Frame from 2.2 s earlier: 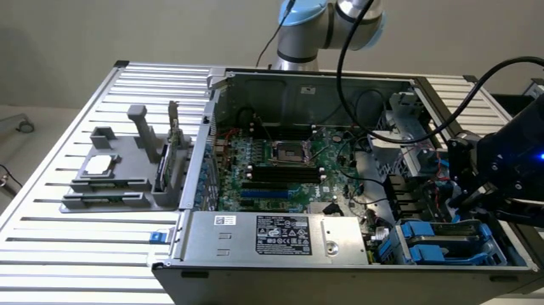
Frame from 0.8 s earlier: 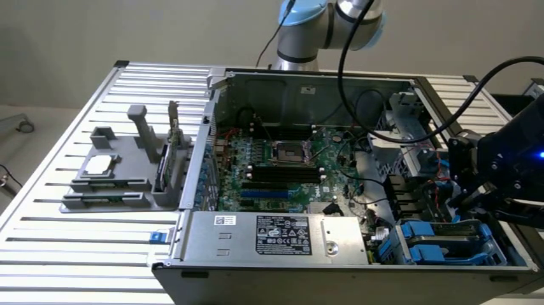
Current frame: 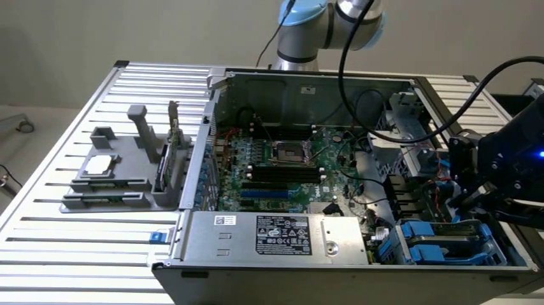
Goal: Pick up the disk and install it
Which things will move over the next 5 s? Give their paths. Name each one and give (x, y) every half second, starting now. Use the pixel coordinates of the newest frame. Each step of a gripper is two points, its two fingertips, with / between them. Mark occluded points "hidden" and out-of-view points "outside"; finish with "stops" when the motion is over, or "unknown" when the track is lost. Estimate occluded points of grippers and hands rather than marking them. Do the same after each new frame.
black robot gripper: (449, 203)/(454, 210) (451, 211)/(456, 218) (452, 218)/(458, 225) (454, 225)/(460, 233) (454, 225)/(460, 233) (455, 225)/(461, 233) (455, 225)/(461, 233) (455, 226)/(461, 233) (453, 226)/(459, 235) (451, 226)/(457, 234) (449, 225)/(455, 232)

